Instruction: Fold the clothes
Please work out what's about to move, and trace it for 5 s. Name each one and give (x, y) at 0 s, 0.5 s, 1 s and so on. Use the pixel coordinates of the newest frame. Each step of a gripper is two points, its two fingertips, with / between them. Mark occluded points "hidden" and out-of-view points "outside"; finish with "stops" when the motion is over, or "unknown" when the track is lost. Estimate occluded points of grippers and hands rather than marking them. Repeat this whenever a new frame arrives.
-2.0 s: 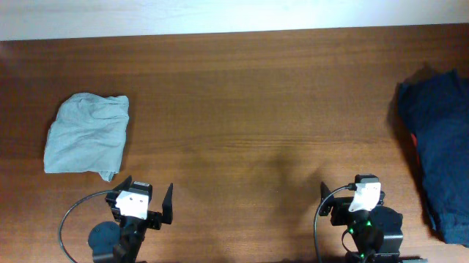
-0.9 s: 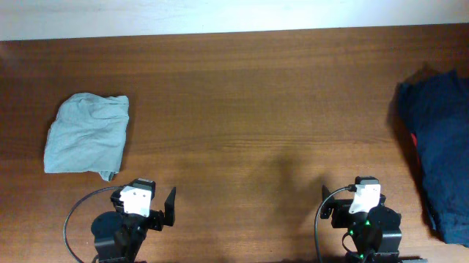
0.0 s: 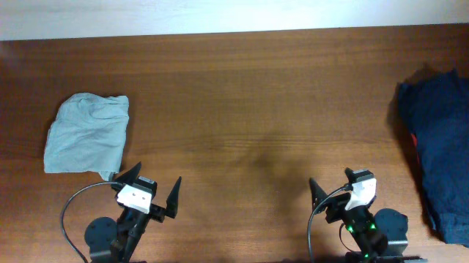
navy blue shorts: (446, 152) (446, 152) (446, 152) (446, 152) (446, 152) (446, 152) (446, 152) (446, 152) (444, 141) (428, 116) (353, 113)
robot's left gripper: (138, 167)/(177, 179) (132, 159)/(173, 171) (142, 120)/(178, 134) (147, 125)/(177, 129) (158, 108)/(195, 116) stops
robot's right gripper: (312, 179)/(345, 169) (306, 177)/(337, 166) (305, 156)/(335, 156) (343, 156)/(378, 174) (437, 190)/(447, 231) (459, 189)/(461, 225) outside outside (468, 213)/outside (451, 94)/(452, 94) (309, 96)/(309, 96)

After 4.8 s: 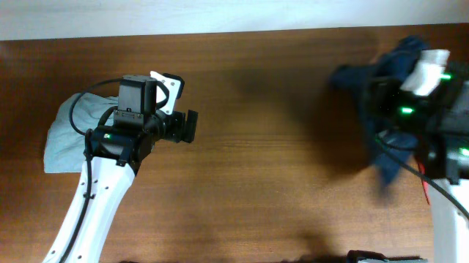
navy blue shorts: (390, 106) (298, 123) (297, 123) (297, 123) (297, 123) (297, 124) (296, 131) (279, 128) (275, 127) stops
robot's left gripper: (157, 107)/(195, 116) (157, 107)/(195, 116) (157, 107)/(195, 116) (220, 115)/(246, 142) (206, 108)/(234, 133) (203, 107)/(232, 131) (167, 95)/(205, 110) (159, 100)/(198, 114) (172, 100)/(209, 116) (232, 150)/(237, 154) (235, 170)/(241, 174)
robot's right gripper: (358, 83)/(358, 83) (260, 108)/(261, 108) (232, 113)/(246, 108) (306, 119)/(325, 123) (302, 173)/(322, 179) (300, 180)/(302, 181) (303, 109)/(304, 110) (202, 104)/(210, 103) (301, 102)/(322, 107) (338, 138)/(345, 142) (338, 140)/(345, 143)

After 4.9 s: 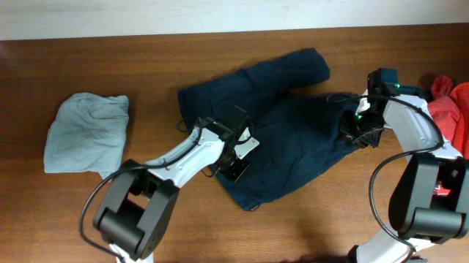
navy blue shorts: (275, 127) (260, 129) (245, 131) (235, 133) stops
robot's left gripper: (235, 171)/(240, 175) (208, 163)/(208, 163) (171, 153)/(171, 153) (171, 153)/(171, 153) (168, 134)/(171, 134) (196, 114)/(207, 118) (202, 135)/(211, 139) (201, 141)/(210, 145) (201, 121)/(213, 126) (152, 71)/(177, 76) (176, 103)/(195, 107)
robot's right gripper: (338, 139)/(345, 143) (338, 143)/(344, 146) (320, 158)/(326, 160) (320, 183)/(322, 184) (327, 154)/(335, 158) (300, 112)/(314, 116) (294, 103)/(307, 109) (317, 47)/(322, 49) (310, 85)/(325, 94) (304, 105)/(319, 110) (293, 111)/(312, 116)

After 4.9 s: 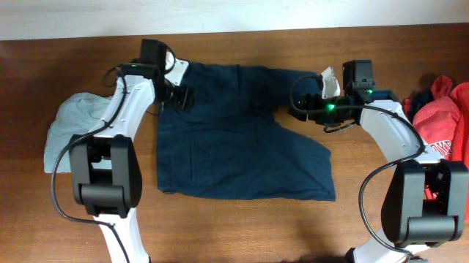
navy blue shorts: (234, 135) (234, 135) (234, 135) (234, 135) (234, 135) (236, 136) (239, 140) (240, 142) (240, 142) (239, 144) (238, 146)
robot's left gripper: (172, 96)/(192, 100) (190, 130)/(195, 131) (176, 109)/(179, 110) (167, 135)/(181, 137) (179, 166)/(190, 166) (185, 182)/(185, 182) (182, 206)/(182, 206) (184, 184)/(184, 184) (189, 158)/(189, 158) (182, 195)/(182, 195) (187, 153)/(187, 153)
robot's right gripper: (290, 110)/(309, 115) (293, 146)/(314, 152) (290, 153)/(311, 152) (299, 153)/(333, 154) (298, 175)/(307, 176) (303, 188)/(305, 188) (311, 210)/(311, 210) (305, 160)/(313, 161) (298, 166)/(305, 168) (311, 201)/(311, 201) (301, 129)/(308, 130)

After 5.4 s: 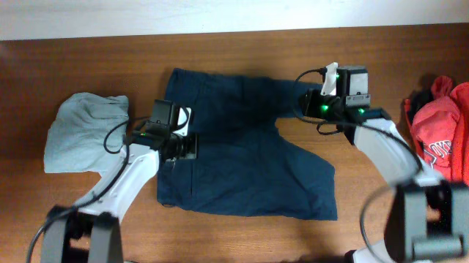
navy blue shorts: (237, 147) (237, 147) (237, 147) (237, 147) (237, 147) (239, 146) (246, 143) (256, 141) stops
robot's left gripper: (190, 144)/(190, 144) (190, 161)/(190, 161) (187, 159)/(187, 159) (187, 159)/(187, 159) (187, 157)/(187, 157) (187, 157)/(187, 157) (187, 157)/(187, 157) stops
robot's right gripper: (301, 99)/(308, 101) (301, 82)/(309, 85) (332, 80)/(342, 88) (306, 89)/(319, 93) (313, 91)/(327, 95) (310, 88)/(312, 88) (324, 62)/(325, 63) (333, 38)/(338, 41) (332, 67)/(351, 76) (335, 85)/(353, 91) (328, 90)/(328, 90)

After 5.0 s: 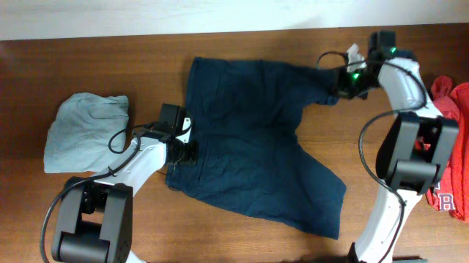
navy blue shorts: (255, 143) (259, 142) (256, 146) (253, 147) (251, 148) (250, 149) (248, 150) (262, 147) (275, 145) (289, 142) (304, 139)
robot's left gripper: (187, 153)/(187, 153) (187, 153)/(187, 153) (187, 153)/(187, 153) (187, 153)/(187, 153) (187, 153)/(187, 153) (187, 152)/(187, 152) (187, 153)/(187, 153) (187, 153)/(187, 153) (188, 149)/(188, 149) (191, 142)/(191, 142) (192, 141)/(192, 141)
robot's right gripper: (328, 90)/(328, 90) (339, 57)/(343, 58) (311, 58)/(311, 58) (248, 50)/(248, 50) (217, 82)/(229, 78) (277, 84)/(293, 86) (265, 95)/(265, 95) (300, 73)/(304, 72) (334, 74)/(353, 76) (309, 104)/(309, 104) (360, 88)/(361, 88)

